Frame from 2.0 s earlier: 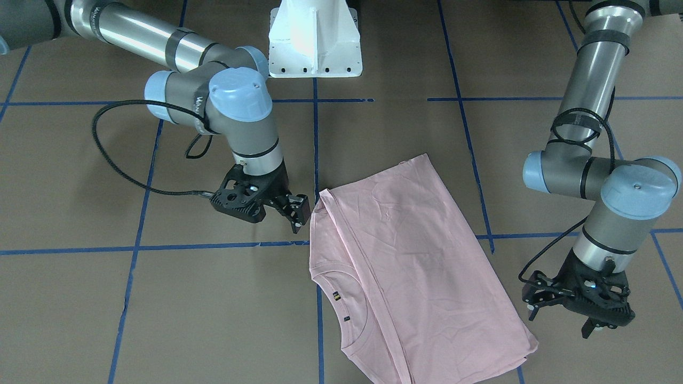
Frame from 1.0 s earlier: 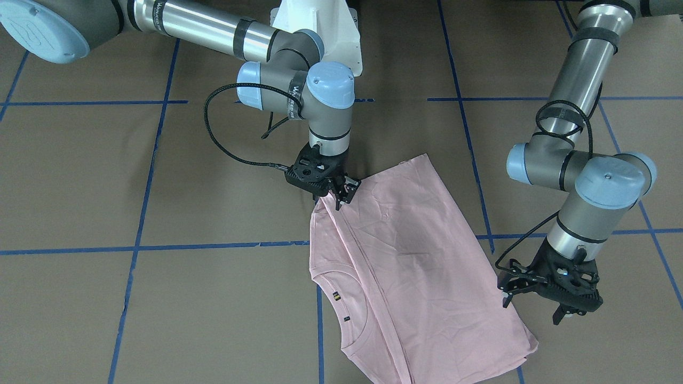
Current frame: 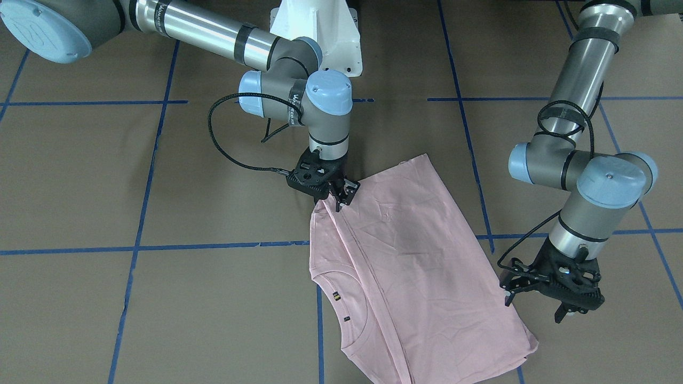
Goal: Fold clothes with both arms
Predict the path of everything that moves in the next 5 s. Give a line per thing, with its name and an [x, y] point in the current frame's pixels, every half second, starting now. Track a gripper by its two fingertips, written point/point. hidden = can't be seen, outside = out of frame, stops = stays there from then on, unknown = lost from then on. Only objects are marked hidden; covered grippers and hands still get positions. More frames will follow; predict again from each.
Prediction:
pink T-shirt: [413, 279] [413, 279] [413, 279] [413, 279] [407, 274] [375, 246] [344, 217] [335, 209] stops
robot's left gripper: [554, 320]/[508, 304] [555, 320]/[508, 304] [555, 319]/[508, 304] [555, 320]/[508, 304] [555, 319]/[508, 304] [551, 318]/[505, 302] [526, 308]/[482, 293] [461, 224]/[422, 212] [415, 126]/[380, 117] [398, 103]/[373, 102] [391, 103]/[375, 104]
robot's right gripper: [338, 209]/[318, 201] [337, 209]/[317, 201] [335, 209]/[318, 202] [328, 207]/[327, 206] [328, 205]/[327, 205] [290, 170]/[289, 170] [275, 123]/[275, 123] [278, 116]/[278, 116] stops

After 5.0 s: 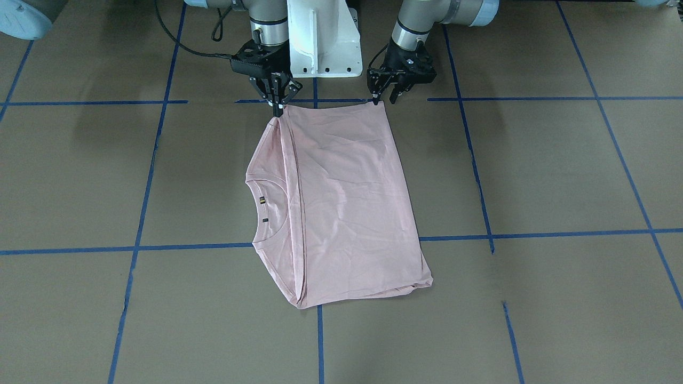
pink T-shirt: [335, 209] [335, 209] [335, 209] [335, 209] [335, 209] [335, 209] [335, 209] [335, 209] [334, 203] [330, 185] [325, 146]
robot's left gripper: [390, 103]/[374, 104] [384, 106]/[369, 107] [385, 107]/[370, 108] [386, 107]/[371, 108] [385, 107]/[372, 108] [384, 106]/[373, 107] [384, 106]/[373, 106] [379, 106]/[377, 106] [376, 101]/[375, 101] [377, 37]/[377, 37] [378, 24]/[377, 24]
robot's right gripper: [279, 116]/[279, 116] [279, 117]/[278, 116] [279, 117]/[278, 116] [279, 117]/[279, 116] [279, 116]/[279, 116] [279, 117]/[278, 116] [279, 117]/[278, 116] [279, 117]/[278, 116] [277, 116]/[277, 116] [260, 64]/[259, 64] [253, 51]/[253, 51]

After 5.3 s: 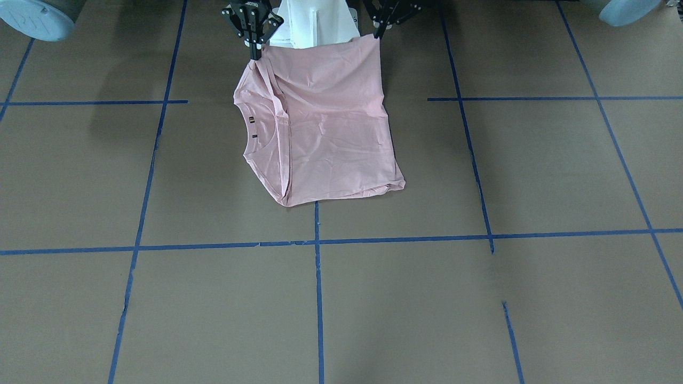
pink T-shirt: [321, 123] [323, 140] [324, 157] [326, 170] stops
robot's left gripper: [376, 62]/[375, 62] [386, 129]/[386, 129] [398, 181]/[397, 181] [422, 202]/[401, 200] [471, 203]/[429, 192] [607, 206]/[554, 187] outside outside outside outside outside
robot's right gripper: [265, 78]/[264, 78] [275, 139]/[275, 139] [282, 192]/[281, 192] [279, 224]/[258, 217] [258, 238]/[215, 230] [109, 240]/[52, 245] outside outside outside outside outside

